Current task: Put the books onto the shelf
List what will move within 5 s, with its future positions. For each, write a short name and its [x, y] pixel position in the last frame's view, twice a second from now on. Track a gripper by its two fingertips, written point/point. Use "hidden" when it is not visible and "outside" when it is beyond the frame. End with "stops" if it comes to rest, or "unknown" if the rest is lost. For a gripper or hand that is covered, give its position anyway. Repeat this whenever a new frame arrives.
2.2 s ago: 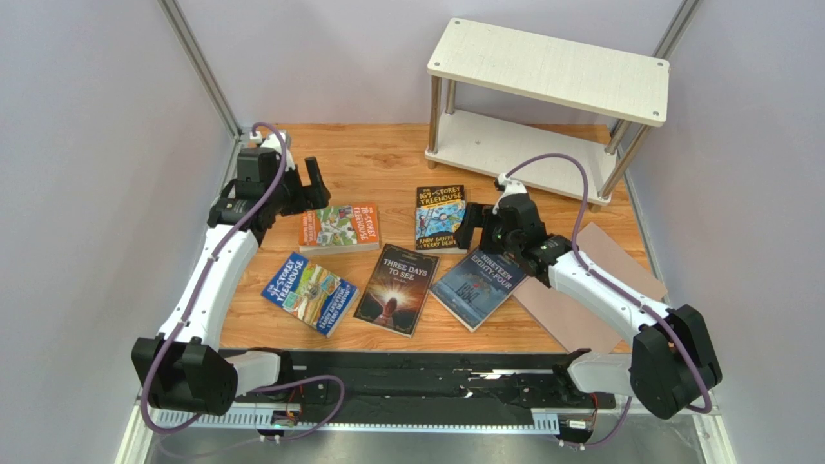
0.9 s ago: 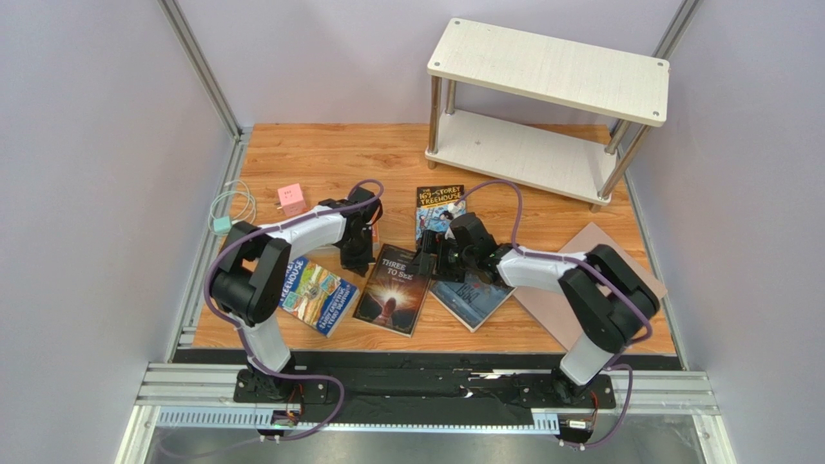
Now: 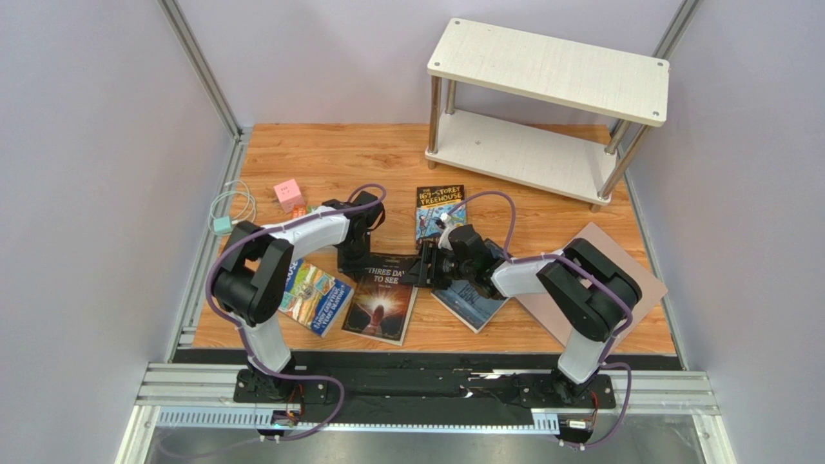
dark Three Days to See book: [382, 299] [383, 300] [384, 272] [388, 254] [394, 232] [415, 199] [425, 191] [445, 187] [463, 161] [477, 137] [473, 127]
robot's left gripper: [358, 279]/[358, 279] [360, 279]/[360, 279] [335, 236]/[372, 237] [365, 235]/[390, 244] [392, 235]/[392, 235] [419, 200]/[419, 200] [426, 192]/[426, 192] [340, 179]/[372, 174] [318, 192]/[352, 189] [325, 200]/[358, 199] [326, 206]/[359, 205]
robot's right gripper: [399, 281]/[411, 284] [397, 284]/[397, 284] [398, 252]/[399, 252] [400, 227]/[401, 227] [405, 230]/[422, 223] [425, 251]/[438, 246] [427, 233]/[427, 233] [441, 225]/[441, 225] [463, 198]/[464, 199] [472, 163]/[473, 164] [466, 151]/[466, 151]

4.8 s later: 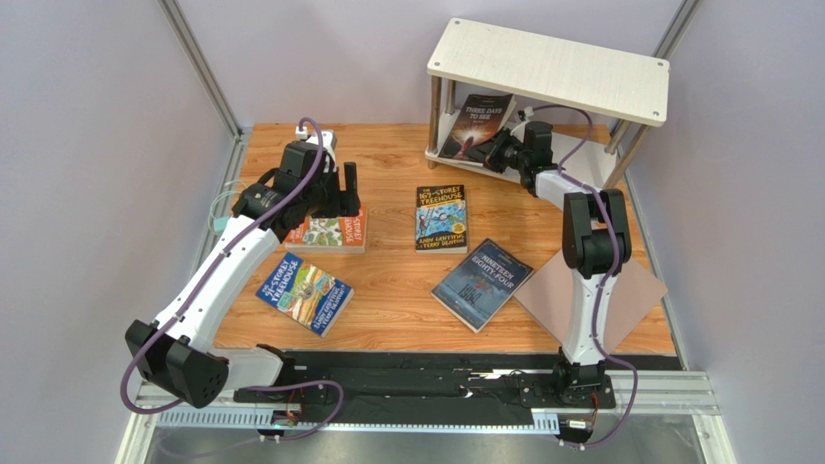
black and yellow Treehouse book: [441, 217] [441, 217] [441, 217] [441, 217] [441, 217] [435, 217] [431, 212] [430, 211] [424, 208] [414, 171] [405, 178]
robot's left gripper: [325, 204]/[359, 203] [326, 207]/[359, 207] [330, 216]/[361, 216] [354, 231]/[378, 233] [400, 237]/[400, 237] [408, 233]/[408, 233] [407, 233]/[407, 233] [402, 233]/[404, 234] [365, 202]/[395, 201] [381, 194]/[403, 192] [395, 189]/[397, 189]
robot's right gripper: [468, 153]/[469, 154] [462, 148]/[469, 156] [461, 146]/[482, 162] [484, 184]/[513, 198] [459, 213]/[484, 227] [435, 214]/[456, 224] [434, 205]/[445, 213] [436, 212]/[436, 212] [432, 211]/[433, 211] [431, 173]/[431, 173] [423, 180]/[431, 186]

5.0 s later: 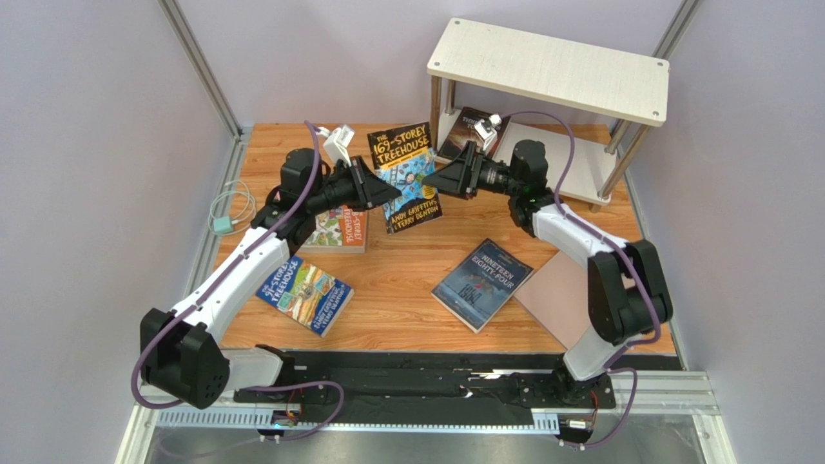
black and yellow Treehouse book: [405, 178] [411, 172] [419, 168] [435, 161] [466, 153] [473, 130] [473, 119] [473, 133] stops
robot's left gripper: [396, 190]/[398, 190] [401, 183]/[403, 184] [410, 182]/[412, 182] [386, 172]/[402, 167] [343, 200]/[362, 194] [342, 217]/[360, 212] [342, 219]/[360, 214] [343, 219]/[361, 215] [357, 225]/[375, 223] [419, 246]/[419, 246] [437, 265]/[437, 265]
robot's right gripper: [423, 180]/[429, 186] [432, 198]/[444, 201] [433, 199]/[438, 201] [444, 196]/[445, 197] [472, 178]/[473, 179] [476, 158]/[477, 159] [477, 138]/[478, 139] [470, 139]/[480, 156] [477, 155]/[495, 176] [493, 243]/[517, 264] [496, 288]/[518, 308]

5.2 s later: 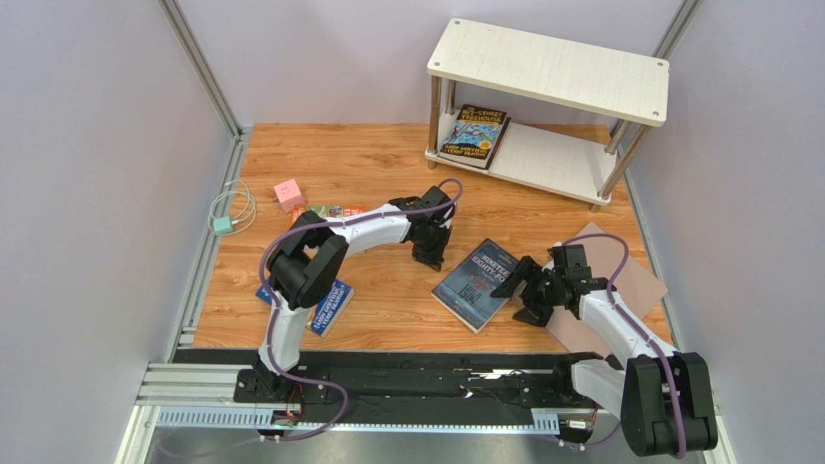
blue-grey Nineteen Eighty-Four book: [481, 285] [472, 280] [471, 278] [469, 273] [466, 272] [453, 232] [444, 222] [445, 225] [452, 211] [460, 202] [471, 194]
robot's left gripper: [440, 269]/[440, 269] [441, 270]/[441, 270] [441, 270]/[441, 270] [441, 270]/[441, 270] [417, 262]/[437, 267] [384, 216]/[412, 219] [421, 221]/[436, 229] [431, 222]/[433, 223] [438, 206]/[439, 207] [445, 201]/[446, 201] [386, 182]/[410, 181]
robot's right gripper: [491, 295]/[512, 315] [483, 282]/[493, 291] [480, 279]/[491, 288] [478, 269]/[486, 275] [476, 274]/[476, 274] [463, 230]/[463, 231] [456, 227]/[456, 227] [453, 230]/[463, 228] [453, 250]/[464, 251] [460, 248]/[461, 248] [479, 229]/[482, 231]

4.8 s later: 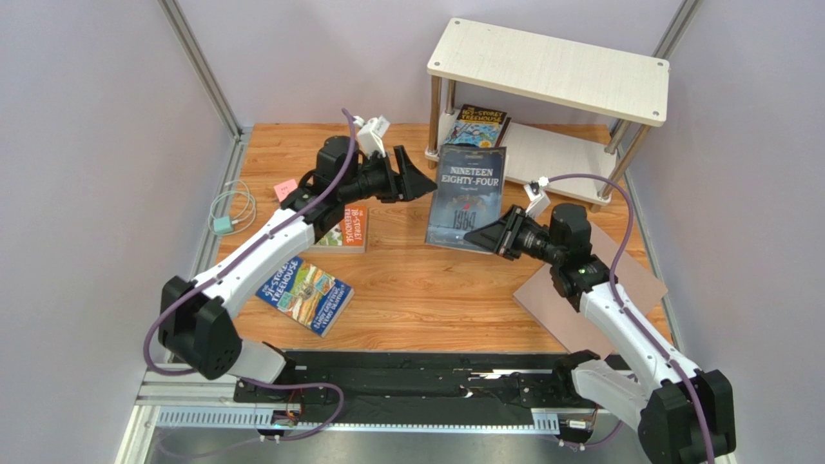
blue-grey Nineteen Eighty-Four book: [465, 198] [483, 186] [481, 154] [479, 134] stops
robot's left gripper: [417, 185]/[436, 185] [363, 189]/[389, 190] [364, 211]/[389, 212] [365, 237]/[389, 238] [366, 240]/[388, 241] [370, 240]/[390, 241] [371, 240]/[391, 241] [360, 234]/[386, 234] [318, 261]/[338, 254] [294, 303]/[294, 303] [279, 324]/[279, 324]
robot's right gripper: [467, 237]/[469, 238] [477, 212]/[479, 214] [473, 180]/[475, 182] [472, 148]/[473, 150] [468, 152]/[469, 154] [470, 139]/[473, 145] [467, 138]/[476, 153] [479, 186]/[499, 204] [419, 241]/[446, 247] [366, 268]/[391, 268] [339, 258]/[362, 257]

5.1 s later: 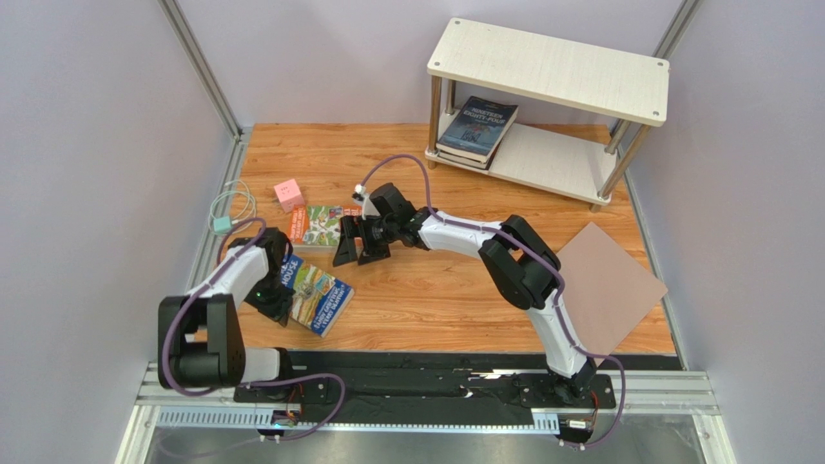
blue Treehouse book: [304, 294] [312, 281] [315, 273] [322, 262] [332, 238] [342, 212] [353, 195] [357, 202] [357, 199] [364, 195] [370, 189]
orange Treehouse book: [327, 228] [331, 225] [339, 220] [346, 216] [360, 213] [376, 210] [385, 208] [385, 208] [385, 208] [385, 208] hidden
robot's left gripper: [281, 325]/[281, 325] [291, 303]/[291, 303] [298, 302]/[298, 302] [305, 295]/[305, 295] [302, 290]/[306, 287] [275, 242]/[302, 218] [313, 224]/[334, 204] [334, 214]/[346, 195] [344, 193]/[346, 189] [348, 186]/[351, 183] [366, 177]/[368, 176]
robot's right gripper: [335, 265]/[358, 263] [330, 272]/[350, 271] [334, 270]/[348, 270] [326, 273]/[337, 273] [336, 280]/[336, 280] [348, 236]/[348, 236] [352, 210]/[352, 211] [354, 212]/[354, 213] [353, 221]/[355, 224] [366, 227]/[386, 228] [380, 227]/[395, 228]

